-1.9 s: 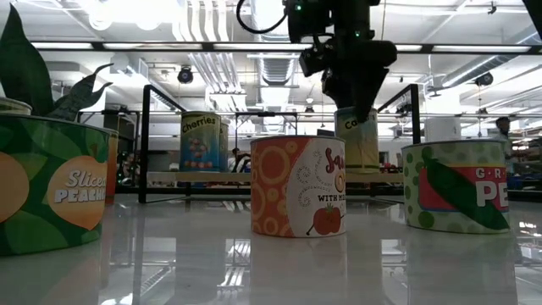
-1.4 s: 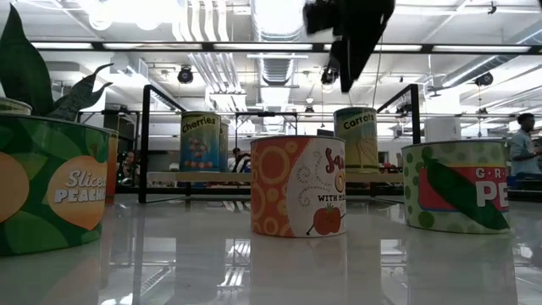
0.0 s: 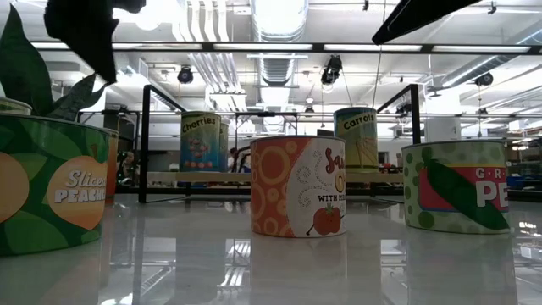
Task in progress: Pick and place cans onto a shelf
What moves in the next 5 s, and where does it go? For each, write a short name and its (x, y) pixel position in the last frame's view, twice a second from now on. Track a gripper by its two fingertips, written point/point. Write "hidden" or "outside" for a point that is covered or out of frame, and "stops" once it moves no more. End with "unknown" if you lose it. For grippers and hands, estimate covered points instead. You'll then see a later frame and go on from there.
pineapple can: (95, 166) (95, 166) (95, 166) (99, 165) (95, 166) (101, 165) (110, 164) (119, 163) stops
robot's left gripper: (110, 85)/(111, 85) (94, 115)/(94, 116) (97, 123)/(97, 124) (106, 126)/(106, 127) (95, 118)/(95, 119) (118, 124)/(118, 124) (111, 95)/(106, 92) (129, 106)/(96, 104) (133, 125)/(92, 125) (141, 130)/(101, 131) (142, 122)/(99, 122)
robot's right gripper: (396, 31)/(378, 41) (393, 31)/(376, 39) (396, 41)/(379, 46) (398, 50)/(382, 54) stops

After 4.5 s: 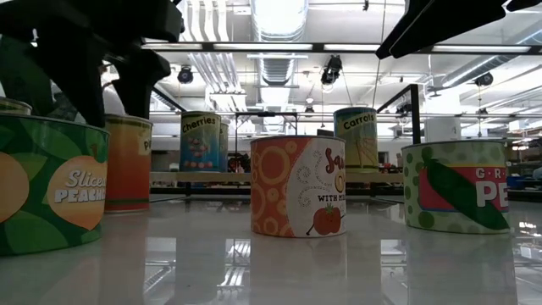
pineapple can: (118, 164) (118, 164) (121, 161) (122, 163) (123, 164) (169, 156) (226, 147) (283, 137) (296, 143) (298, 150) (298, 150)
robot's left gripper: (141, 130)/(101, 131) (142, 122)/(99, 122) (143, 130)/(102, 134) (146, 121)/(104, 123) (147, 134)/(106, 139) (175, 93)/(145, 86) (267, 19)/(273, 8) (281, 107)/(290, 108) (294, 118)/(304, 122) (298, 103)/(307, 105) (283, 82)/(286, 85)
robot's right gripper: (397, 52)/(382, 55) (397, 52)/(382, 55) (397, 52)/(382, 55) (397, 52)/(382, 55) (397, 52)/(382, 55) (398, 53)/(382, 55) (400, 7)/(383, 17) outside outside stops

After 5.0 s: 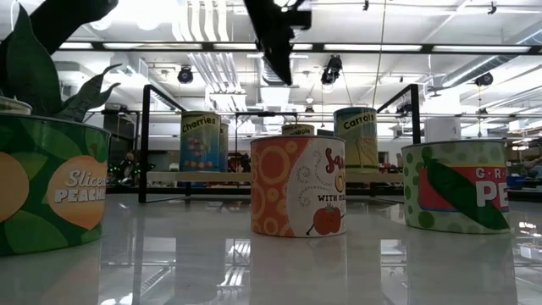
pineapple can: (298, 150) (298, 150) (313, 149) (328, 148) (337, 147) stops
robot's left gripper: (283, 82)/(286, 85) (276, 122)/(276, 122) (297, 125)/(297, 125) (306, 125)/(306, 125) (315, 122)/(315, 122) (324, 80)/(324, 80) outside outside (25, 51)/(25, 51) outside outside

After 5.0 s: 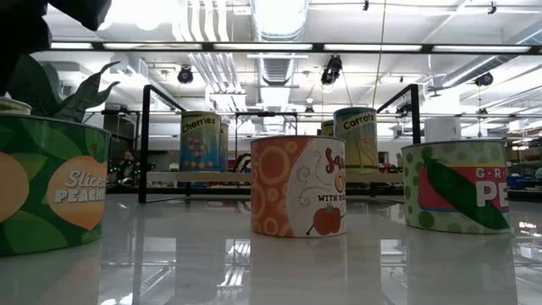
tall cream and blue peas can: (3, 159) (3, 151) (4, 159) (10, 153) (15, 148) (83, 99) (211, 47) (260, 83) (266, 109) (272, 135) (274, 140)
robot's left gripper: outside outside outside (5, 112)/outside (11, 127)/outside (91, 72)/(54, 57) (231, 14)/(211, 8) (264, 85)/(250, 88) (272, 102)/(259, 108) (277, 100)/(265, 106) (264, 59)/(258, 62)

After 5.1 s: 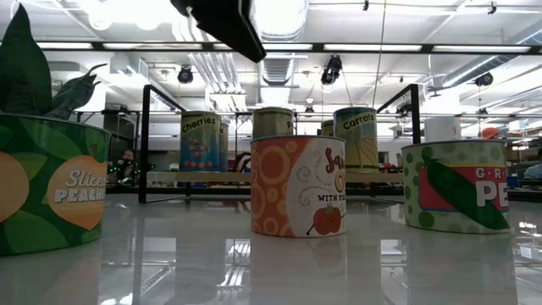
tall cream and blue peas can: (274, 140) (274, 140) (274, 140) (276, 140) (281, 140) (282, 141) (284, 140) (288, 139) (290, 139) (290, 141) (286, 141)
robot's left gripper: (264, 58)/(261, 63) (271, 99)/(271, 99) (261, 108)/(261, 108) (270, 119)/(270, 119) (265, 122)/(265, 122) (270, 121)/(270, 121) (270, 121)/(270, 121) (267, 123)/(267, 123) (266, 122)/(266, 122) (266, 120)/(266, 120) (265, 107)/(265, 107)
robot's right gripper: outside outside/(324, 2) (279, 42)/(280, 46) (272, 114)/(272, 114) (287, 100)/(287, 100) (281, 109)/(281, 109) (290, 123)/(290, 123) (303, 120)/(303, 120) (301, 103)/(301, 104) (296, 112)/(297, 112) (288, 113)/(288, 113)

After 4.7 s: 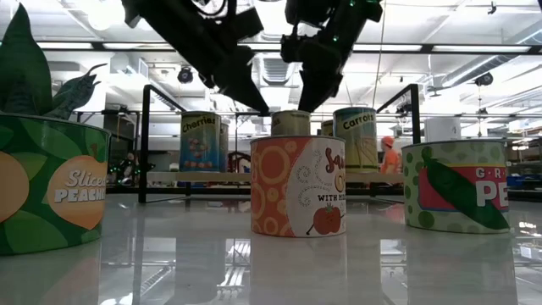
tall cream and blue peas can: (290, 141) (283, 141) (279, 140) (281, 139) (278, 137) (279, 137) (279, 138) (279, 139) (283, 139) (289, 139) (291, 139)
robot's left gripper: (265, 109)/(265, 109) (265, 110)/(265, 110) (263, 118)/(263, 118) (256, 115)/(256, 115) (260, 123)/(260, 123) (255, 118)/(255, 118) (252, 114)/(252, 114) (219, 22)/(219, 22) (199, 3)/(199, 3) stops
robot's right gripper: (300, 122)/(300, 122) (279, 99)/(279, 99) (281, 117)/(281, 117) (295, 119)/(295, 119) (295, 119)/(295, 119) (306, 120)/(306, 120) (309, 109)/(309, 109) (273, 94)/(273, 94) (284, 118)/(284, 118) (291, 115)/(291, 115) (283, 97)/(283, 97)

